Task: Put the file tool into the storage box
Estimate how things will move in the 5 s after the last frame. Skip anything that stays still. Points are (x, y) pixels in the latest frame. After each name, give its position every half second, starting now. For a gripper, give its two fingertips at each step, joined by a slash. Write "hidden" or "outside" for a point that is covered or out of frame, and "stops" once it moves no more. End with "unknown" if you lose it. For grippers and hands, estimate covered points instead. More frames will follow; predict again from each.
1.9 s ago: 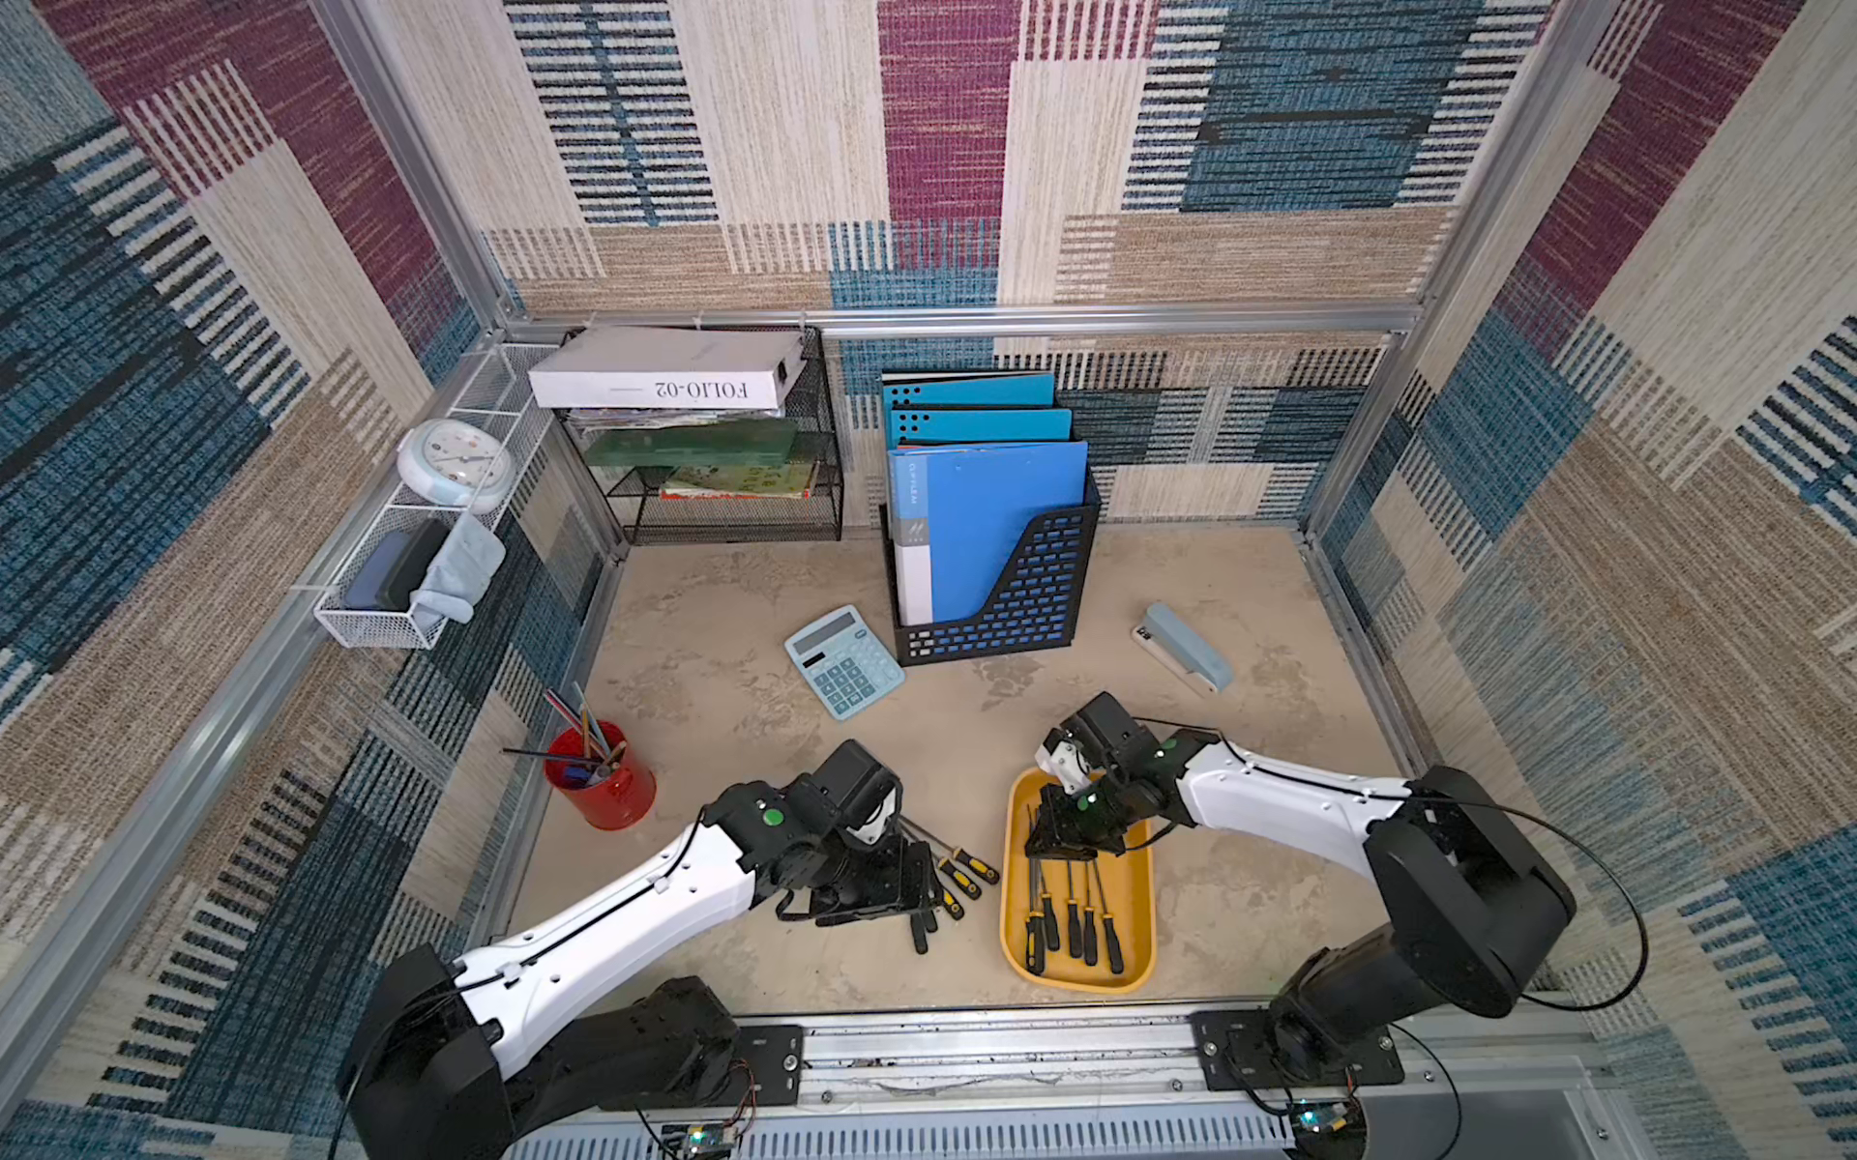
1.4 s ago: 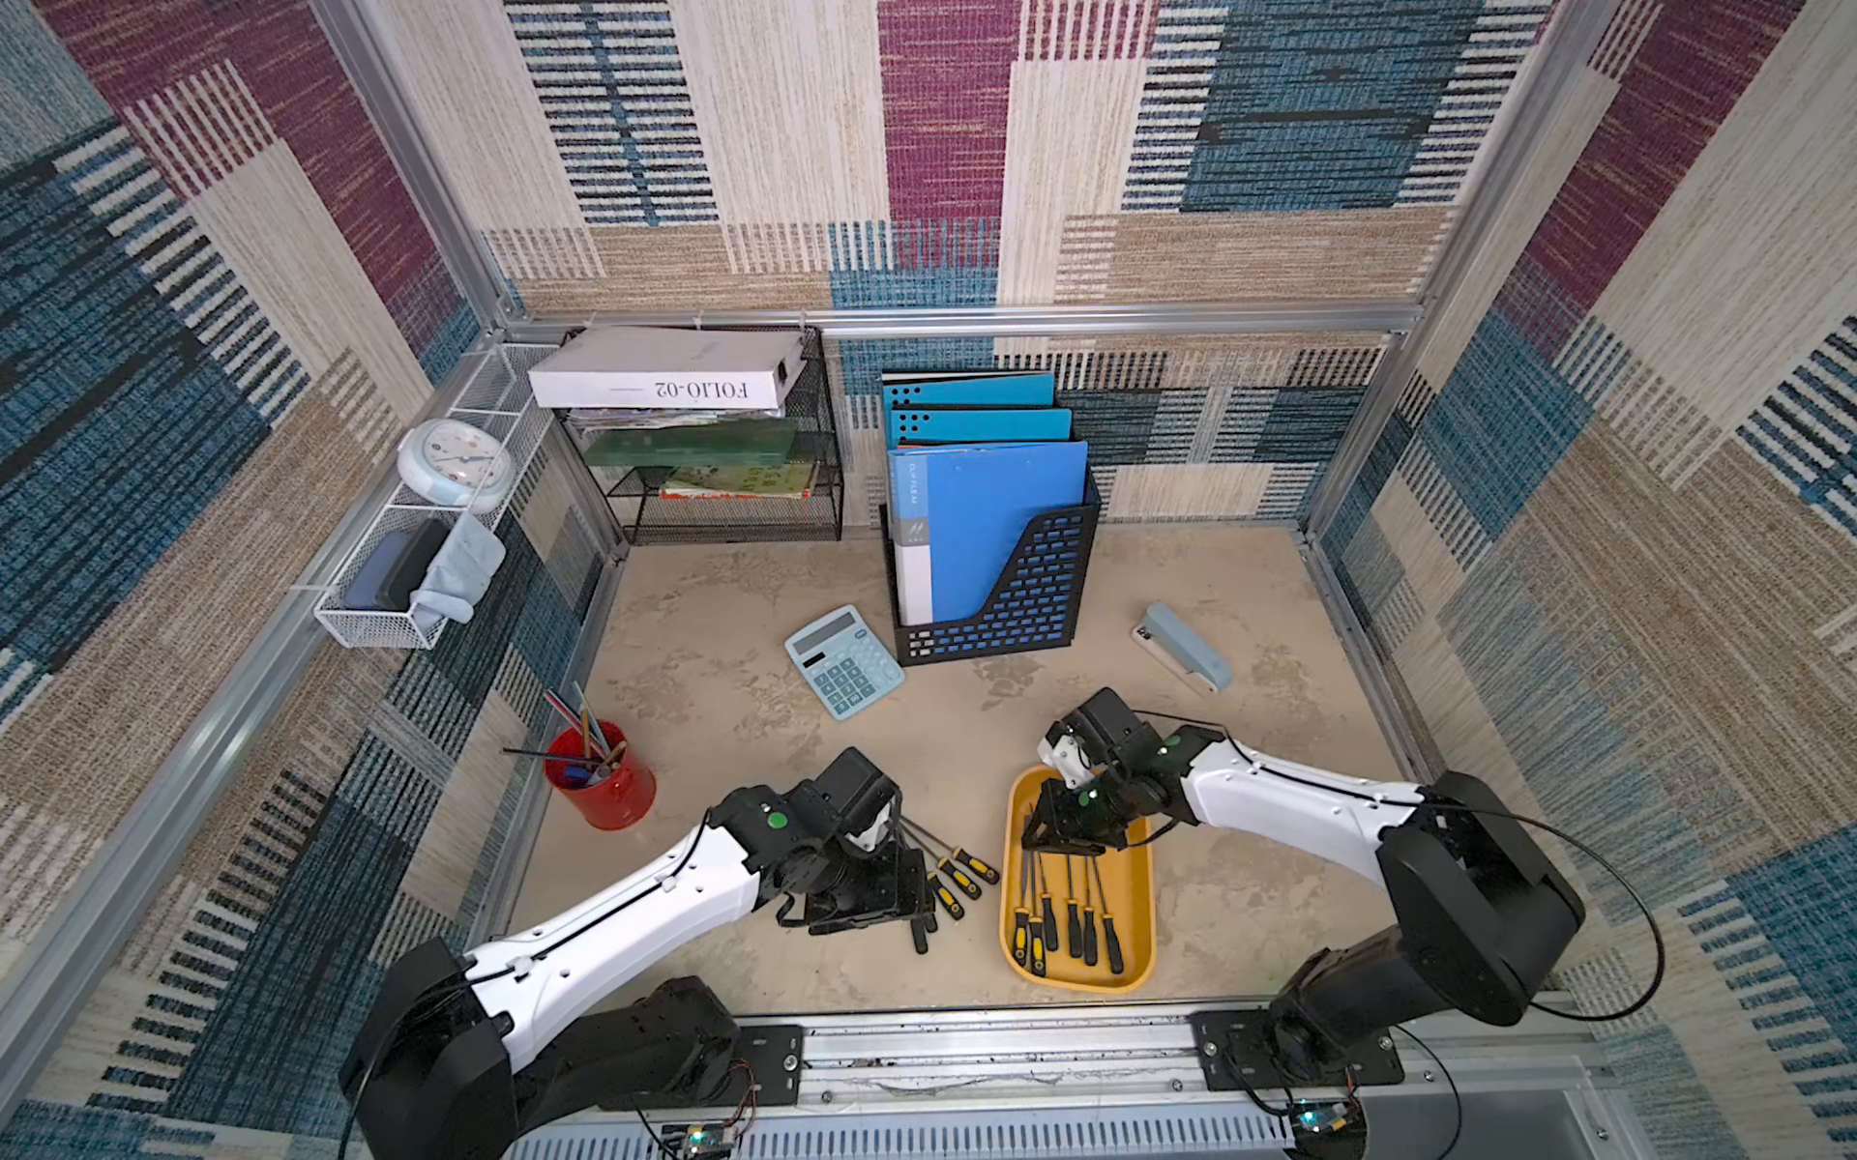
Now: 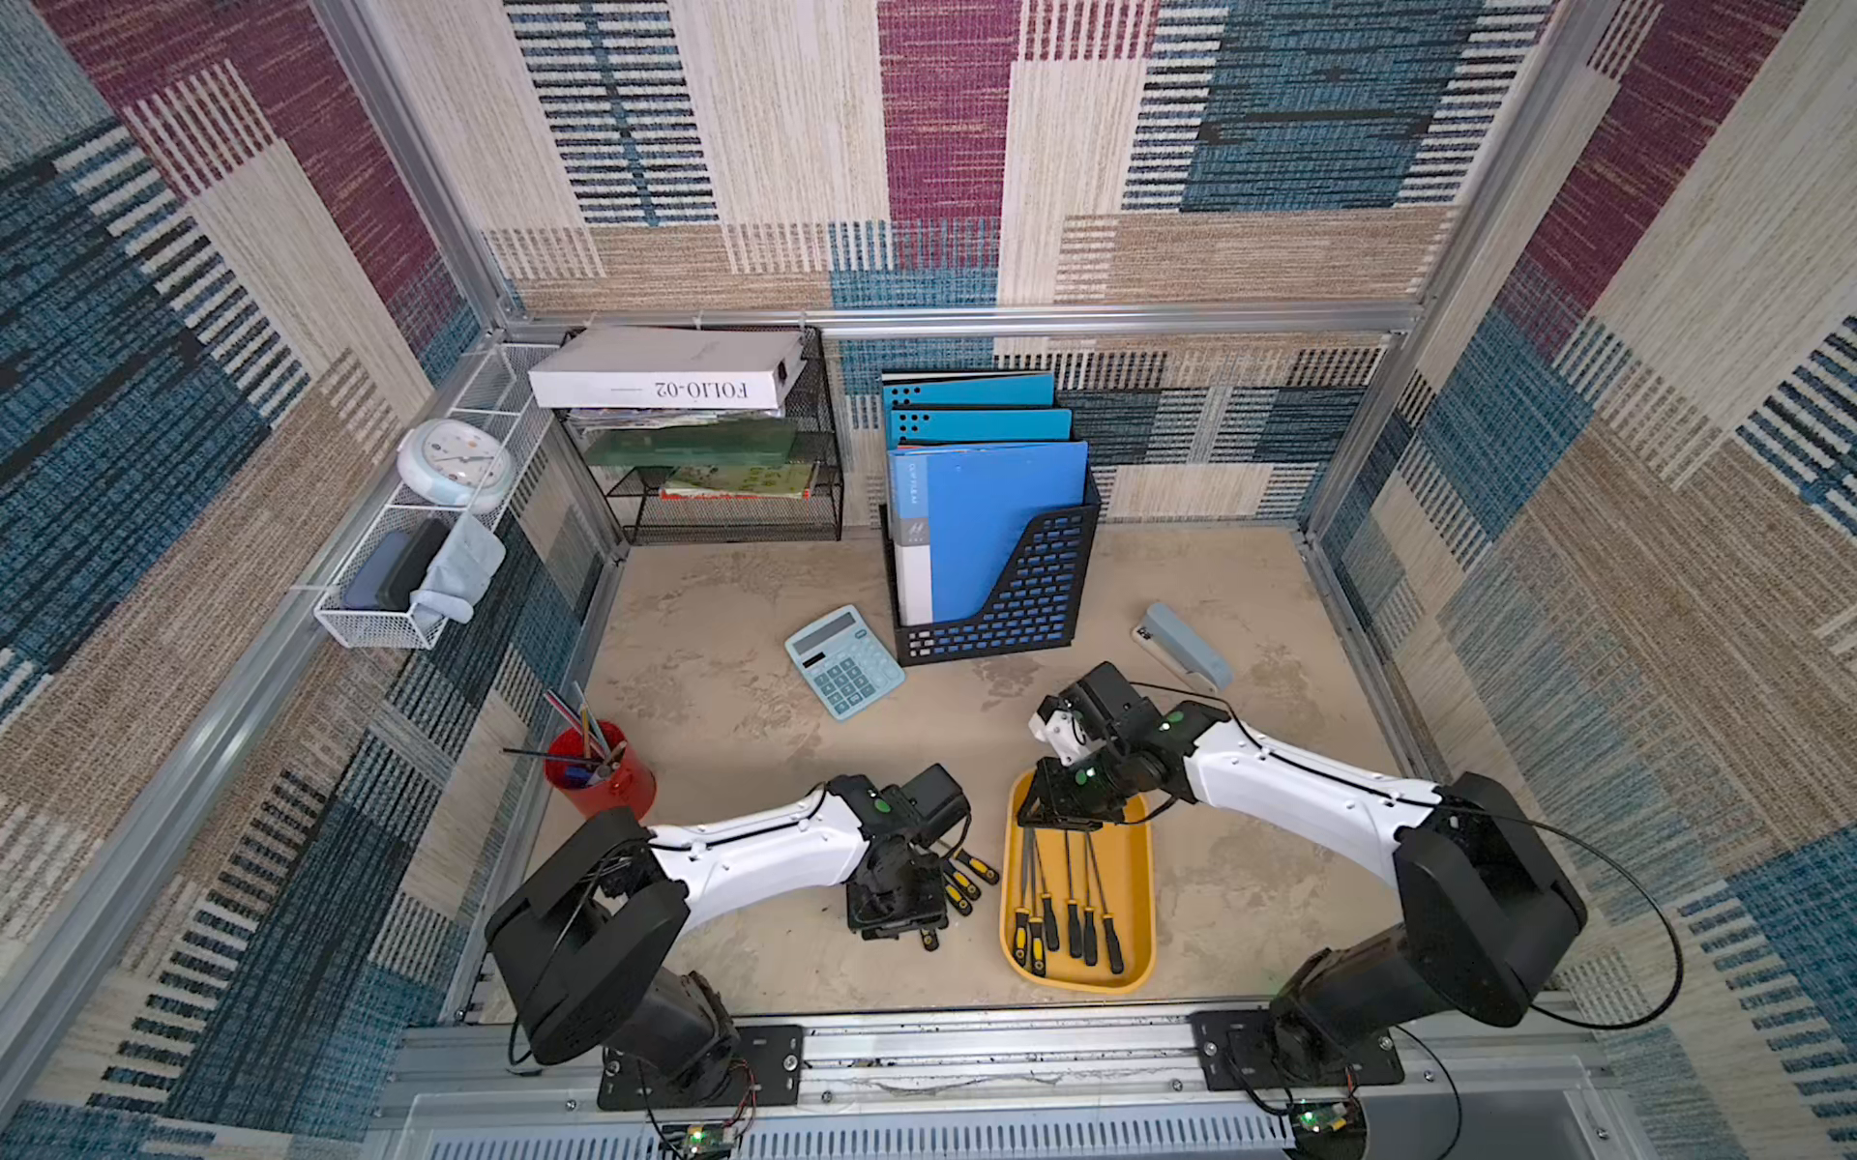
file with black and yellow handle: (914, 887) (900, 890) (921, 874) (953, 867) (990, 866) (1054, 872) (1067, 903) stops
robot's left gripper: (893, 933)/(928, 926) (894, 932)/(906, 930) (916, 914)/(927, 913) (951, 917)/(961, 916) (955, 912)/(976, 912) (914, 896)/(989, 892) (900, 906)/(974, 899) (891, 912)/(966, 904) (887, 928)/(944, 918) (911, 923)/(951, 917) (915, 914)/(943, 910)
robot's right gripper: (1019, 820)/(1033, 822) (1018, 822)/(1032, 823) (985, 799)/(1007, 804) (965, 805)/(983, 812) (957, 804)/(957, 804) (1056, 811)/(1057, 811) (1058, 844)/(1060, 845) (1053, 841)/(1068, 844) (1044, 803)/(1058, 806) stops

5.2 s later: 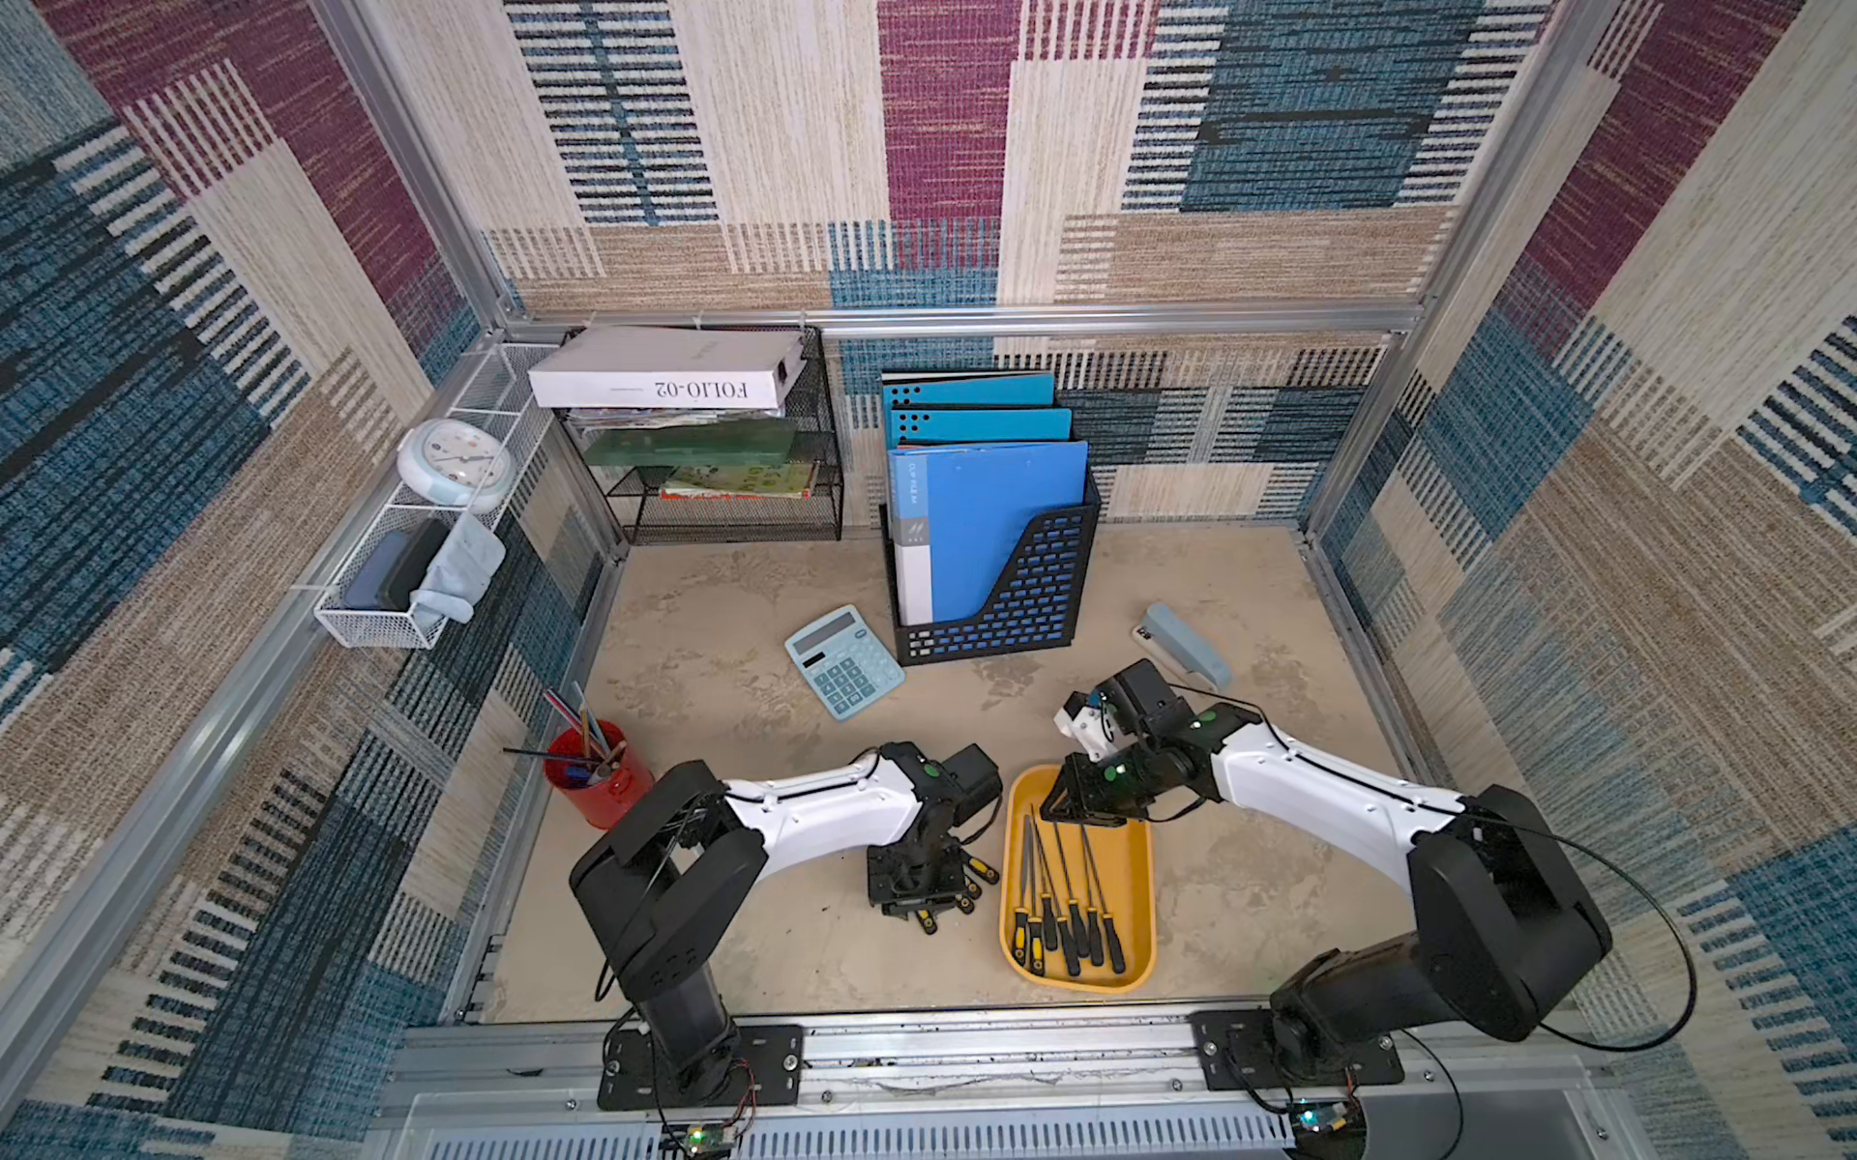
file with black and yellow handle: (911, 879) (900, 879) (943, 867) (961, 867) (1063, 888) (1090, 909) (1086, 923) stops
robot's left gripper: (907, 915)/(935, 912) (892, 921)/(903, 921) (938, 919)/(949, 920) (949, 919)/(962, 920) (912, 909)/(982, 911) (903, 915)/(973, 914) (895, 927)/(966, 918) (898, 932)/(950, 920) (911, 913)/(957, 900) (923, 907)/(957, 897) (911, 924)/(920, 923)
robot's right gripper: (1042, 814)/(1055, 816) (1033, 807)/(1046, 810) (971, 795)/(986, 802) (957, 807)/(957, 807) (1063, 800)/(1064, 801) (1086, 853)/(1088, 854) (1077, 849)/(1094, 854) (1066, 810)/(1084, 815) (1066, 815)/(1082, 818) (1062, 817)/(1077, 820) (1053, 816)/(1067, 819)

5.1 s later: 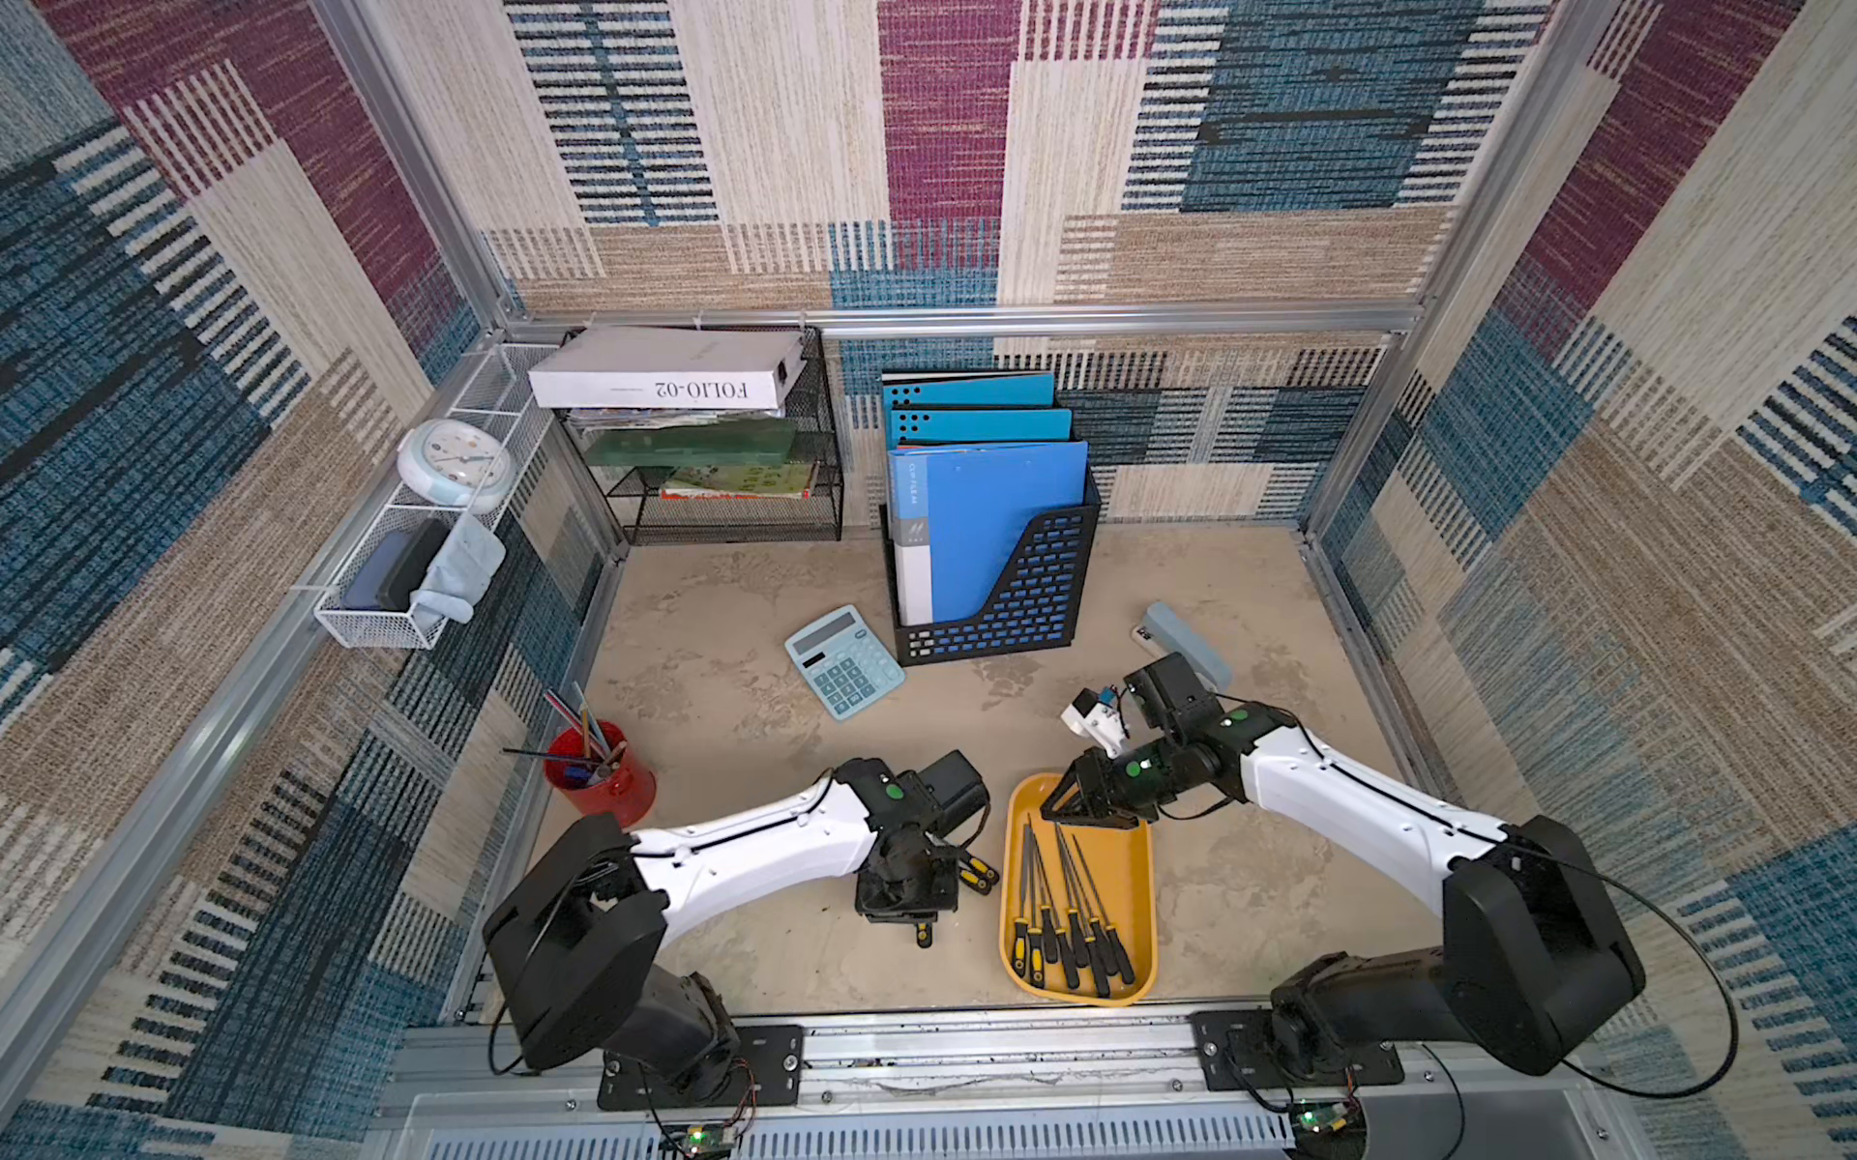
yellow storage box: (1079, 887) (1079, 887) (1079, 887) (1079, 887) (1079, 888) (1082, 884) (1094, 853) (1097, 840) stops
file with black and yellow handle: (1021, 905) (1021, 905) (1021, 905) (1021, 905) (1021, 905) (1024, 901) (1036, 865) (1041, 851) stops
file with black and yellow handle: (1059, 922) (1059, 922) (1059, 922) (1059, 922) (1059, 923) (1062, 918) (1077, 883) (1082, 869) stops
file with black and yellow handle: (1085, 925) (1085, 925) (1085, 925) (1085, 925) (1085, 926) (1087, 921) (1095, 883) (1099, 869) stops
file with black and yellow handle: (923, 879) (953, 873) (969, 869) (1021, 867) (1090, 915) (1086, 915) (1093, 877) (1094, 863) stops
robot's left gripper: (920, 917)/(930, 917) (946, 918)/(956, 919) (950, 917)/(959, 919) (904, 881)/(982, 891) (885, 888)/(965, 889) (884, 895)/(964, 891) (875, 901)/(955, 895) (895, 913)/(969, 891) (919, 901)/(983, 877) (899, 925)/(944, 910) (913, 903)/(957, 894)
robot's right gripper: (1042, 813)/(1058, 818) (986, 809)/(1001, 816) (962, 815)/(969, 818) (1039, 779)/(1040, 780) (1082, 858)/(1084, 858) (1070, 845)/(1094, 850) (1076, 782)/(1097, 787) (1072, 761)/(1093, 765) stops

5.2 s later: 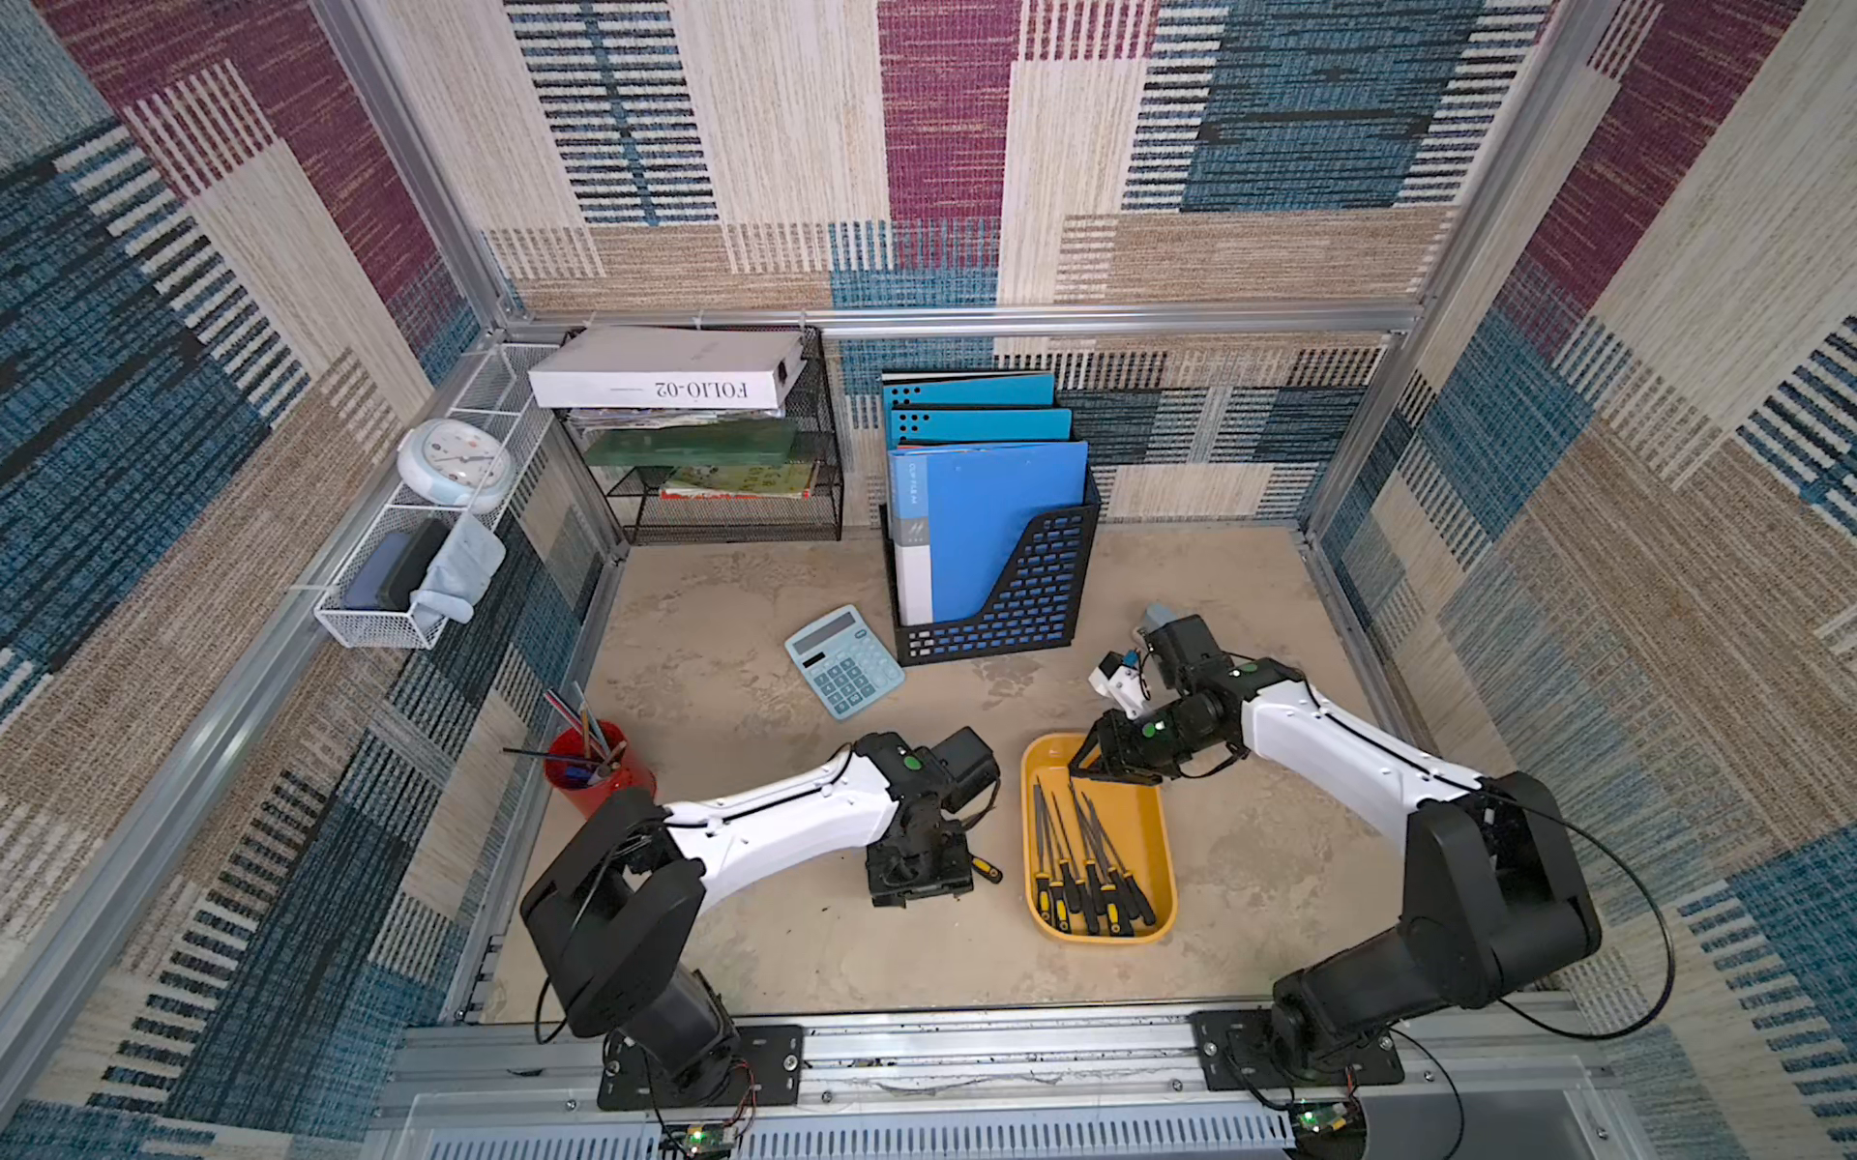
file with black and yellow handle: hidden hidden (931, 838) (932, 836) (945, 833) (958, 839) (988, 836) (1057, 829) (1083, 843) (1087, 854) (1085, 858)
robot's left gripper: (905, 901)/(956, 892) (868, 860)/(921, 869) (868, 848)/(910, 866) (887, 863)/(900, 869) (914, 856)/(924, 860) (950, 881)/(959, 883) (955, 884)/(967, 887) (928, 868)/(987, 874) (912, 884)/(971, 884) (909, 887)/(968, 887) (909, 907)/(968, 892)
robot's right gripper: (1071, 770)/(1089, 774) (1071, 774)/(1088, 779) (1067, 772)/(1085, 778) (1062, 768)/(1079, 774) (1036, 759)/(1055, 767) (989, 768)/(1008, 777) (971, 773)/(971, 773) (1061, 744)/(1062, 745) (1077, 779)/(1078, 779) (1065, 790)/(1080, 791) (1058, 750)/(1073, 751)

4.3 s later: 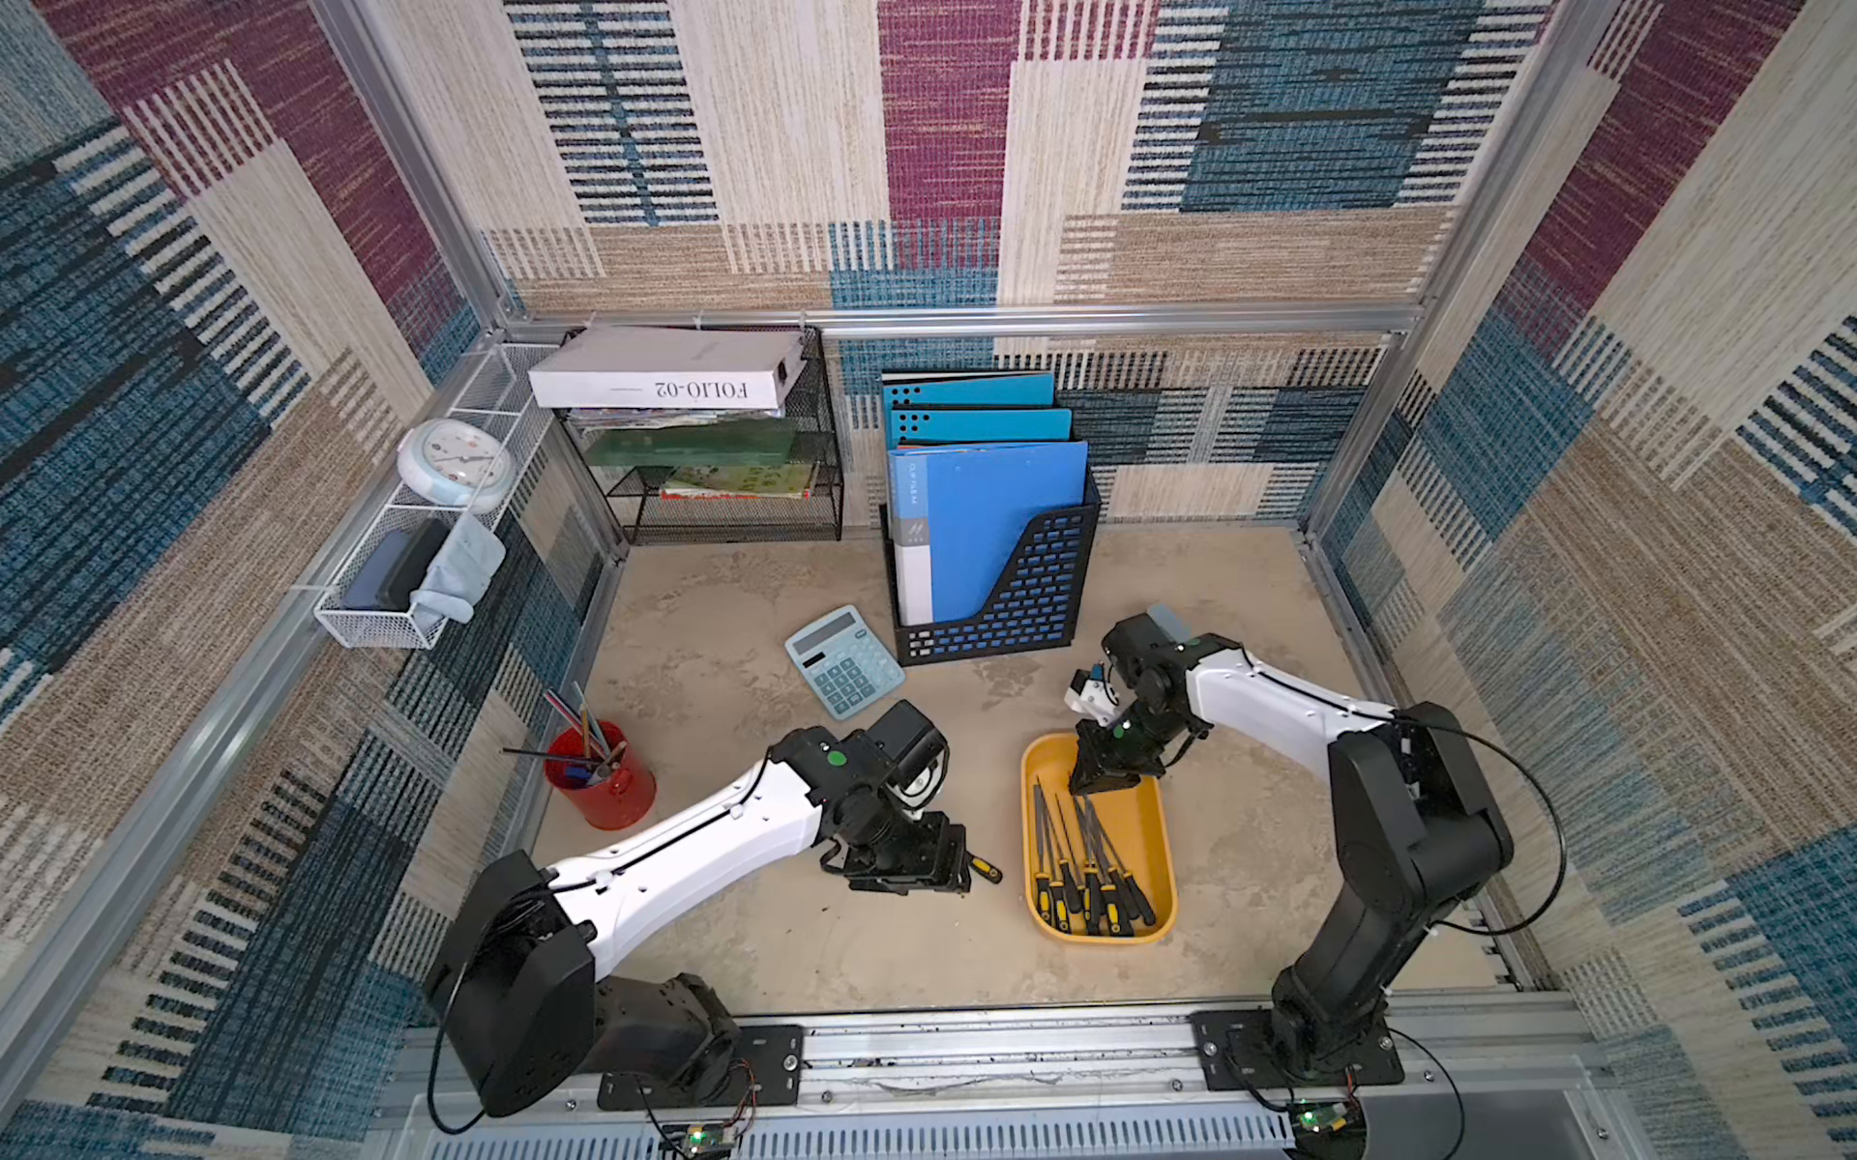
file with black and yellow handle: (952, 850) (952, 850) (952, 850) (952, 850) (951, 849) (949, 844) (984, 841) (996, 844) (1014, 840) (1117, 831) (1122, 849)
robot's left gripper: (909, 887)/(968, 887) (905, 898)/(964, 894) (928, 901)/(981, 874) (938, 889)/(981, 858) (967, 879)/(991, 860) (954, 881)/(964, 875) (988, 880)/(1000, 879) (990, 889)/(1001, 889) (966, 849)/(1019, 849) (934, 851)/(990, 846) (911, 851)/(966, 844)
robot's right gripper: (1071, 791)/(1076, 791) (1061, 765)/(1077, 767) (1058, 755)/(1073, 757) (1058, 764)/(1072, 765) (1059, 768)/(1073, 768) (1057, 768)/(1068, 768) (1022, 751)/(1035, 757) (993, 780)/(1006, 785) (1001, 763)/(1002, 764) (1104, 762)/(1106, 762) (1106, 792)/(1108, 792)

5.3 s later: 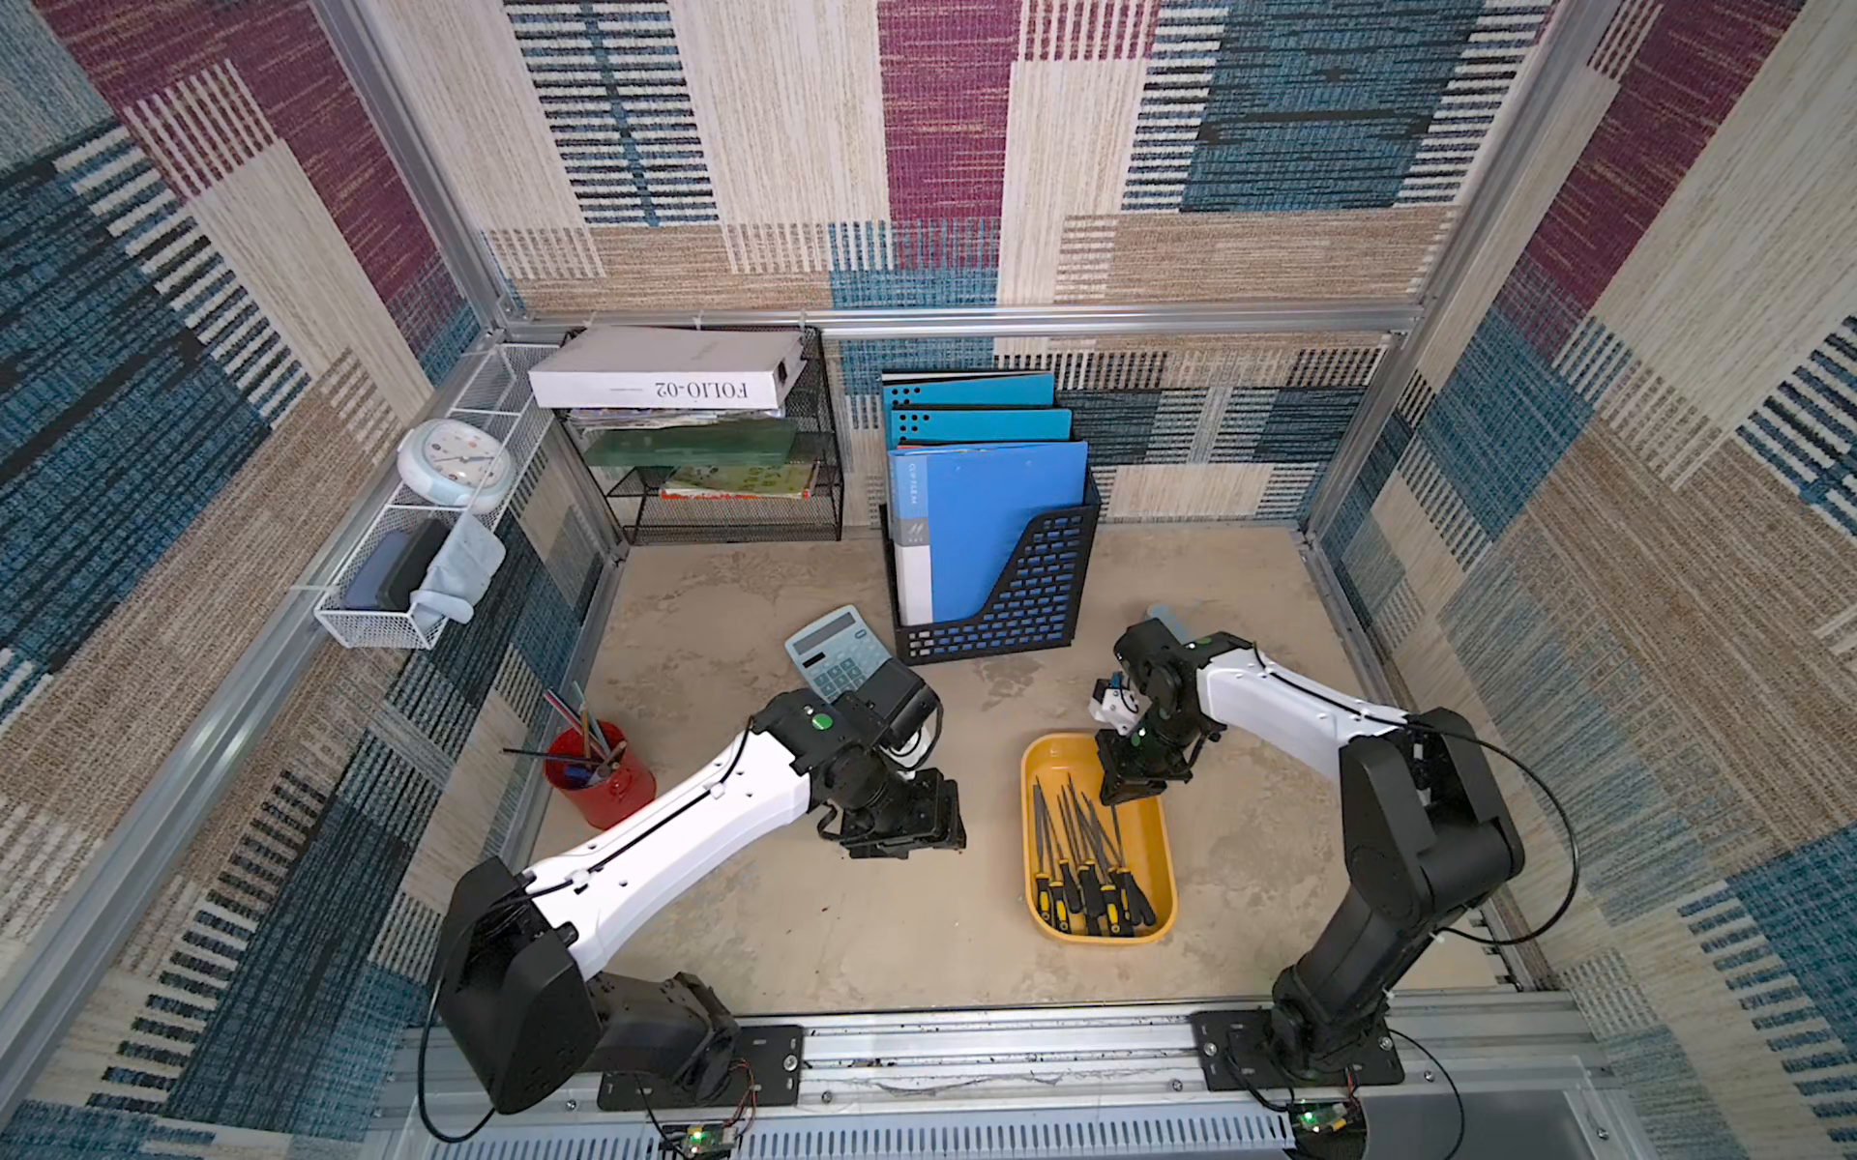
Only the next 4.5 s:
robot's left gripper: (909, 851)/(964, 842) (901, 845)/(955, 836) (817, 758)/(894, 732) (631, 750)/(711, 707) (621, 736)/(695, 704) (658, 706)/(731, 684) (675, 698)/(748, 682) stops
robot's right gripper: (1105, 801)/(1107, 801) (1093, 779)/(1110, 779) (1118, 691)/(1143, 693) (1188, 675)/(1266, 687) (1220, 678)/(1299, 689) stops

